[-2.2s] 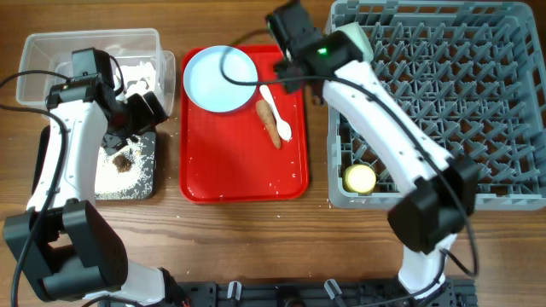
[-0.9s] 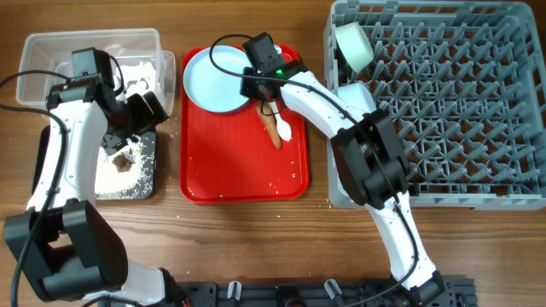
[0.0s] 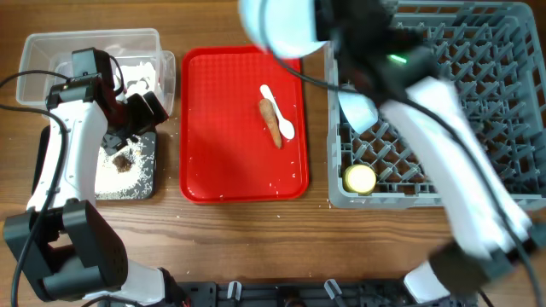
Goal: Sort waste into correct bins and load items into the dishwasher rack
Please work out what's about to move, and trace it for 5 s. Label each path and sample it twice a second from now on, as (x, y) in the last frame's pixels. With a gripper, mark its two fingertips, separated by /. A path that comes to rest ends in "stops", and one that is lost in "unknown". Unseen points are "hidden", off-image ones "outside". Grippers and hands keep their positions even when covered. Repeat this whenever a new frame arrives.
light blue plate: (283, 14) (422, 67) (415, 68) (407, 69) (407, 64) stops
carrot: (270, 122) (270, 122) (270, 122) (270, 122) (270, 122) (270, 122) (270, 122) (265, 128) (218, 142) (146, 159) (118, 171)
robot's left gripper: (128, 141)/(164, 118) (128, 141)/(164, 118) (128, 141)/(164, 118) (128, 141)/(164, 118) (128, 141)/(164, 118) (156, 115)/(184, 88) (253, 122)/(284, 111) (261, 122)/(270, 119) (218, 110)/(221, 110) (105, 153)/(106, 150) (98, 174)/(115, 147)
robot's right gripper: outside (473, 28)/(473, 28) (444, 30)/(444, 30) (425, 40)/(439, 33) (366, 33)/(415, 24) (361, 51)/(408, 45) (366, 60)/(414, 54) (367, 62)/(415, 57) (367, 63)/(415, 58) (333, 37)/(378, 33) (275, 97)/(308, 88)

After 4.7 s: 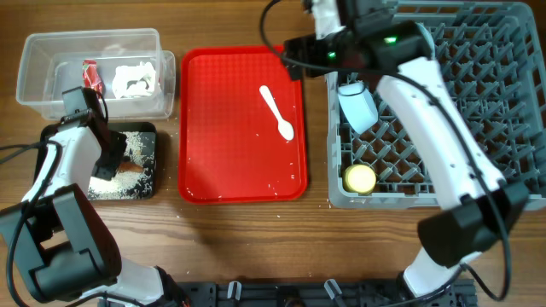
white plastic spoon: (278, 113) (278, 113) (278, 113) (282, 123) (287, 128) hidden hidden hidden (418, 135) (405, 138) (405, 138)
robot's left gripper: (109, 170)/(114, 156) (78, 165)/(103, 126) stops
robot's right gripper: (282, 60)/(322, 49) (274, 114)/(299, 107) (278, 126)/(292, 120) (286, 129)/(287, 129) (282, 146)/(302, 138) (292, 144)/(292, 144) (294, 90)/(295, 90) (449, 102)/(449, 103) (408, 129)/(413, 142) (406, 130)/(443, 168) (404, 95)/(451, 114)

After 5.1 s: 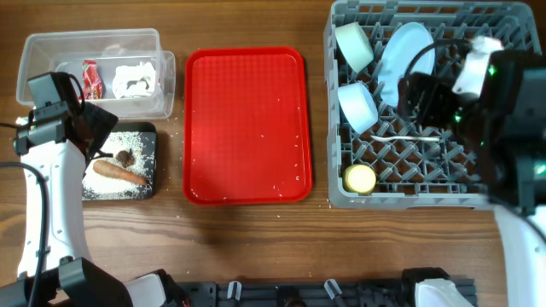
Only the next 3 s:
robot's left gripper: (77, 164)/(102, 125) (77, 164)/(102, 126) (77, 164)/(102, 126) (77, 164)/(102, 126) (103, 163)/(134, 128) (121, 155)/(162, 142) (134, 166)/(176, 159)
robot's right gripper: (399, 78)/(450, 84) (378, 145)/(423, 138) (377, 161)/(423, 152) stops

